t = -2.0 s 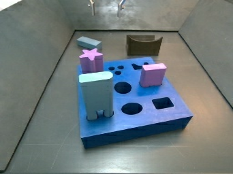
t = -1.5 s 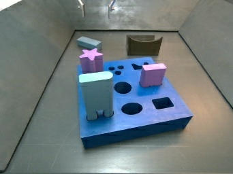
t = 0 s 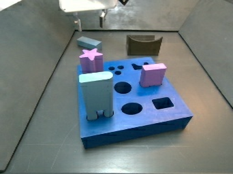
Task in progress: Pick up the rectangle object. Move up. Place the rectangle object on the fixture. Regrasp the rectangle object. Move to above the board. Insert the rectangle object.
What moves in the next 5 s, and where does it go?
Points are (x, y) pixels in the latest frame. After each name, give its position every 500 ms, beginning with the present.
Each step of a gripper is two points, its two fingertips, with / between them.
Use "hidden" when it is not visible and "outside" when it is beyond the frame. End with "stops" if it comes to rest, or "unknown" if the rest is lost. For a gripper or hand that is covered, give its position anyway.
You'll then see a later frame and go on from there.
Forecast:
light blue rectangular block: (89, 43) (89, 43) (89, 43) (89, 44) (89, 44) (88, 43) (88, 42) (88, 38) (88, 33) (88, 27) (88, 21)
gripper: (101, 28)/(82, 31) (100, 34)/(84, 39) (95, 39)/(81, 45) (94, 42)/(81, 48) (91, 44)/(85, 47) (91, 45)/(85, 47) (91, 43)/(85, 46) (91, 40)/(85, 43) (91, 35)/(85, 37) (91, 28)/(84, 31) (90, 22)/(83, 25)

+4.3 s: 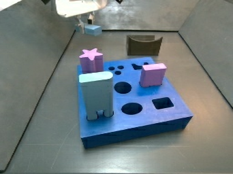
light blue rectangular block: (88, 29) (88, 24) (87, 17) (85, 7) (89, 2) (98, 4) (108, 6) (117, 3) (127, 0) (132, 0) (138, 0)
gripper: (91, 30)/(84, 33) (90, 25)/(84, 27) (90, 18)/(82, 20) (88, 8)/(81, 10) (90, 2)/(82, 4) (101, 5)/(91, 7) (114, 8)/(103, 9) (125, 7)/(115, 7) (132, 3)/(121, 3) (138, 2)/(128, 2) (145, 2)/(135, 2)

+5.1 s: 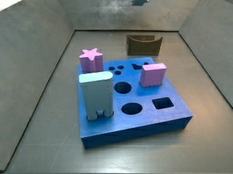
light blue rectangular block: (139, 0) (145, 1) (145, 18) (145, 29) (145, 36) (145, 38) stops
gripper: (147, 2)/(136, 2) (151, 5)/(140, 5) (149, 24)/(139, 24) (148, 38)/(139, 38) (154, 42)/(133, 41) (157, 29)/(136, 28) (160, 15)/(137, 14) (166, 1)/outside (168, 2)/outside (167, 3)/outside (166, 3)/outside

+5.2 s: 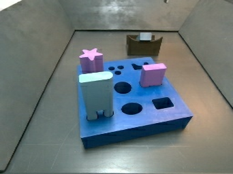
light blue rectangular block: (145, 39) (145, 39) (145, 39) (145, 39) (145, 39) (145, 39) (145, 39) (145, 39) hidden hidden (149, 31)
gripper: (165, 3)/outside (165, 2)/outside (164, 1)/outside outside outside outside outside (156, 18)/(133, 17) (154, 32)/(132, 32) (149, 40)/(136, 41) (153, 33)/(143, 33)

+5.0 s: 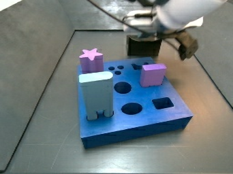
light blue rectangular block: (149, 31) (156, 13) (159, 0) (147, 4) (128, 14) (121, 18) (120, 21) (118, 23) (119, 28) (121, 35) (123, 43)
gripper: (153, 33)/(143, 33) (161, 16)/(150, 16) outside (157, 2)/(143, 1) (134, 15)/(116, 14) (130, 19)/(112, 18) (130, 21)/(111, 19) (130, 22)/(111, 20) (122, 31)/(102, 30) (125, 32)/(104, 31) (134, 45)/(114, 42)

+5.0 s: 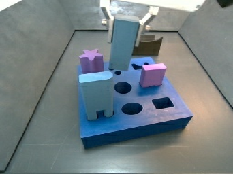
light blue rectangular block: (123, 43) (116, 61) (135, 76) (152, 84) (161, 82) (168, 72) (168, 73) (176, 65) (179, 62) (181, 60) (182, 58)
gripper: (134, 45)/(114, 42) (129, 65)/(107, 63) (147, 78)/(126, 76) (164, 86)/(144, 83) (174, 80)/(153, 78) (178, 72)/(158, 71) (175, 72)/(157, 74) (186, 62)/(168, 64) (183, 65)/(165, 67) (190, 54)/(172, 57) (193, 56)/(173, 60)

